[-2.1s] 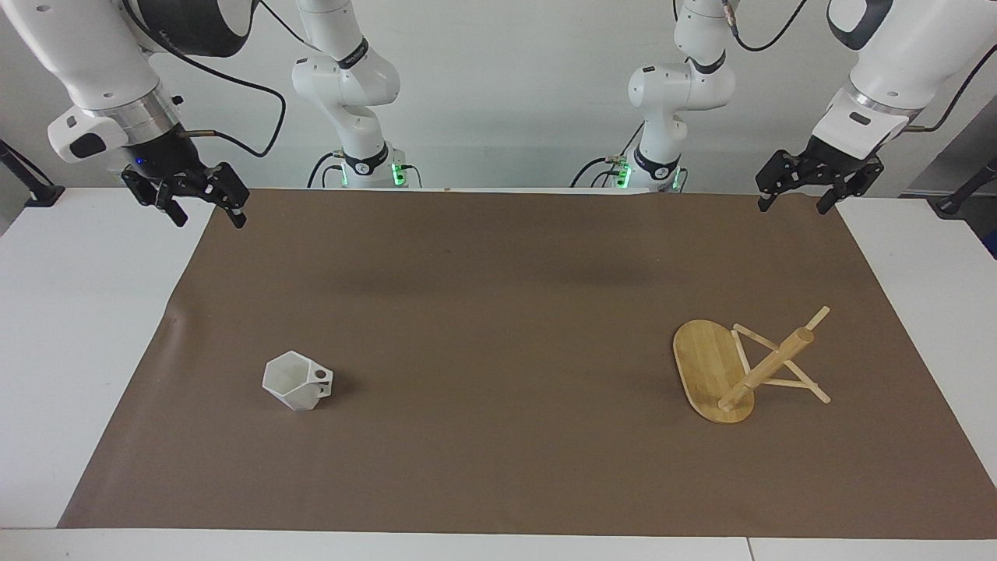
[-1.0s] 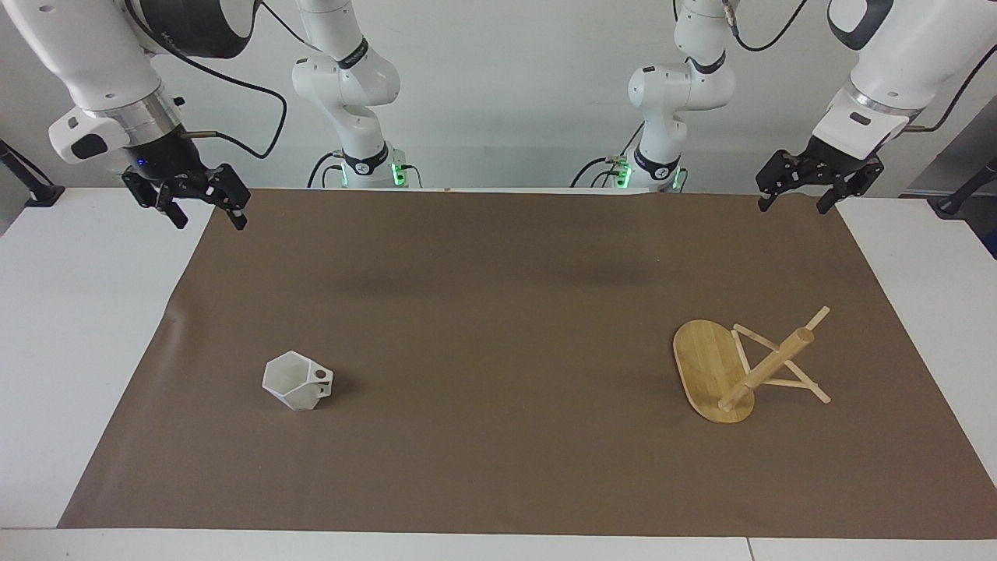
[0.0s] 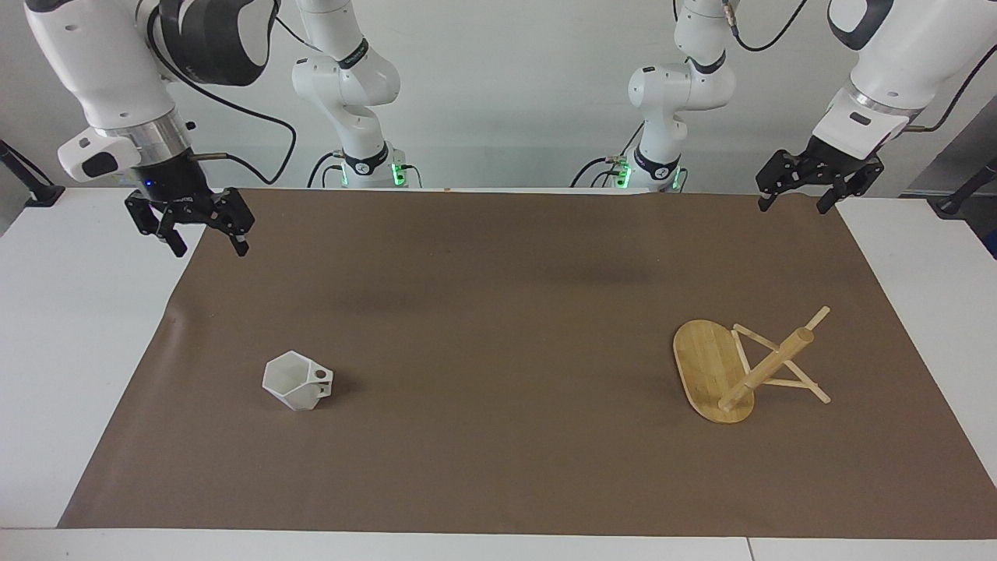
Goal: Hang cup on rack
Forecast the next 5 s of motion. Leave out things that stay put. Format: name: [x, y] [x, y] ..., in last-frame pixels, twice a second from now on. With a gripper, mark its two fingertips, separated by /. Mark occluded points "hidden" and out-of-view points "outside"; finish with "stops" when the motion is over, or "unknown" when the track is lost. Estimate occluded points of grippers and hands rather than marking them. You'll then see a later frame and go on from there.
white hexagonal cup: [298, 380] [298, 380] [298, 380] [298, 380] [298, 380] [297, 380] [297, 381] [293, 374] [279, 342] [272, 294] [287, 250]
left gripper: [181, 256]/[243, 254] [204, 326]/[262, 324] [222, 362]/[279, 357] [234, 372]/[289, 369] [243, 377]/[288, 374] [253, 379]/[283, 377] [268, 378]/[274, 378] [262, 371]/[268, 371] [246, 339]/[252, 339] [238, 291]/[244, 290] [255, 248]/[260, 246]

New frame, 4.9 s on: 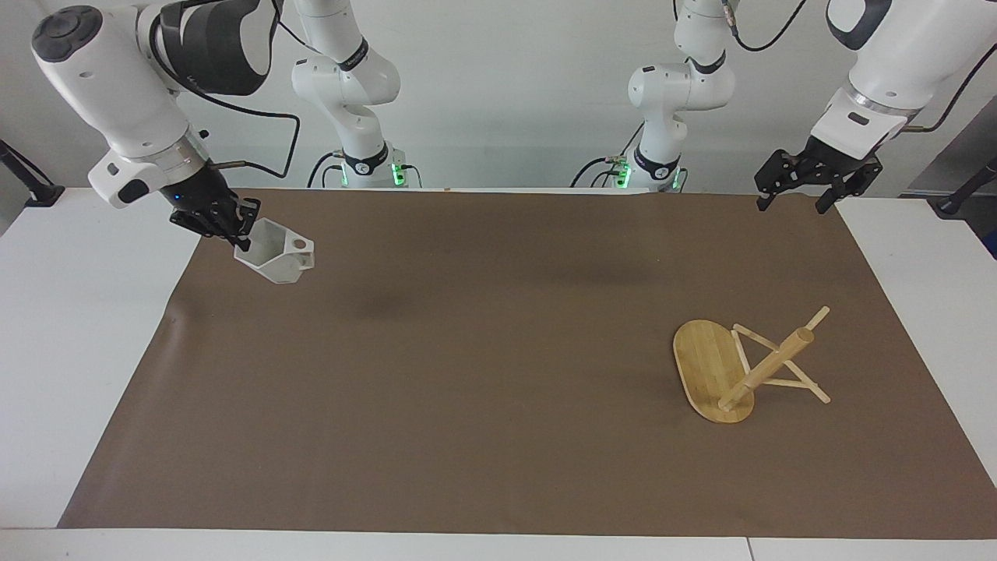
white hexagonal cup: [274, 251] [348, 243] [424, 235] [518, 226] [585, 223] [637, 226] stops
left gripper: [241, 249]/[248, 248] [316, 243]/[321, 240] [390, 238]/[395, 234] [482, 231]/[487, 226] [549, 229]/[554, 224] [603, 231]/[608, 226] stops
right gripper: [762, 210]/[821, 212] [757, 209]/[816, 212] [746, 209]/[805, 214] [721, 215]/[776, 226] [691, 206]/[744, 239] [671, 204]/[706, 249] [676, 212]/[696, 258] [679, 227]/[684, 282] [673, 220]/[679, 277] [665, 214]/[669, 273] [658, 209]/[661, 269]

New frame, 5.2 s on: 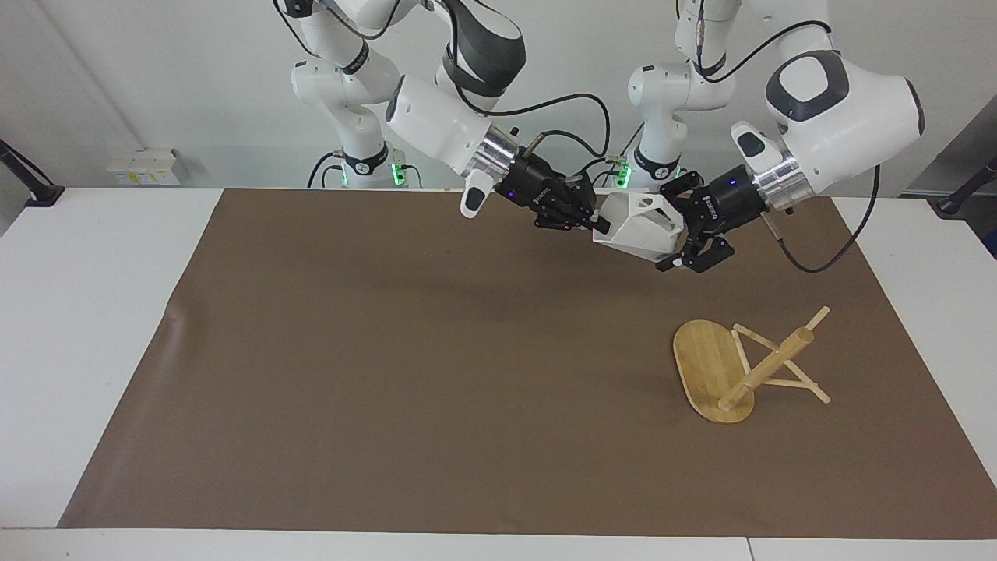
white hexagonal cup: [639, 226] [640, 223] [642, 219] [644, 216] [655, 225] [681, 254] [691, 287] [693, 301] [701, 313] [706, 332] [712, 343]
left gripper: [604, 231]/[609, 226] [606, 229]/[611, 224] [606, 228]/[613, 221] [594, 237]/[616, 220] [577, 243]/[615, 215] [553, 259]/[593, 231] [493, 289]/[539, 262] [420, 311]/[472, 281] [335, 310]/[392, 287] [242, 303]/[302, 288] [210, 282]/[270, 271]
right gripper: [656, 207]/[657, 268] [659, 203]/[659, 261] [662, 197]/[661, 253] [663, 194]/[662, 250] [675, 201]/[677, 258] [694, 225]/[707, 279] [694, 257]/[723, 300] [692, 271]/[729, 304] [694, 285]/[736, 312] [692, 307]/[740, 322] [692, 320]/[744, 327]

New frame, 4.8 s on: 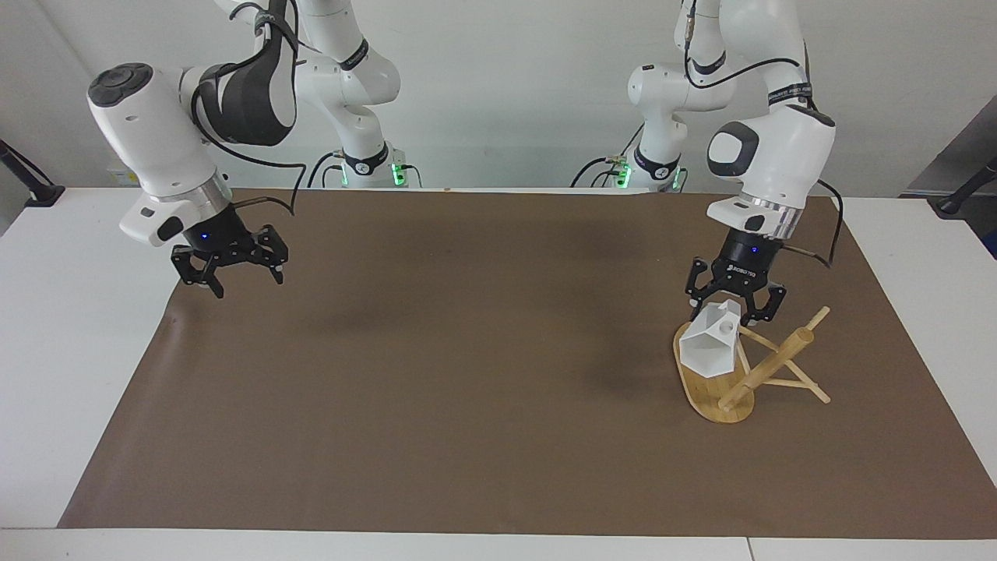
white hexagonal cup: [709, 340] [715, 346] [720, 351] [725, 351] [735, 352] [737, 350] [738, 348] [742, 347] [743, 358] stops
left gripper: [221, 296]/[280, 282] [196, 265]/[257, 259] [199, 227]/[259, 223] [198, 219]/[257, 215] [201, 221]/[259, 219] [204, 229]/[260, 228] stops
right gripper: [692, 316]/[743, 326] [692, 324]/[746, 329] [695, 330]/[749, 330] [695, 331]/[753, 330] [701, 333]/[760, 330] [703, 332]/[761, 328] [703, 329]/[761, 323] [707, 326]/[763, 320] [708, 319]/[760, 322] [734, 290]/[789, 298] [764, 246]/[826, 253]

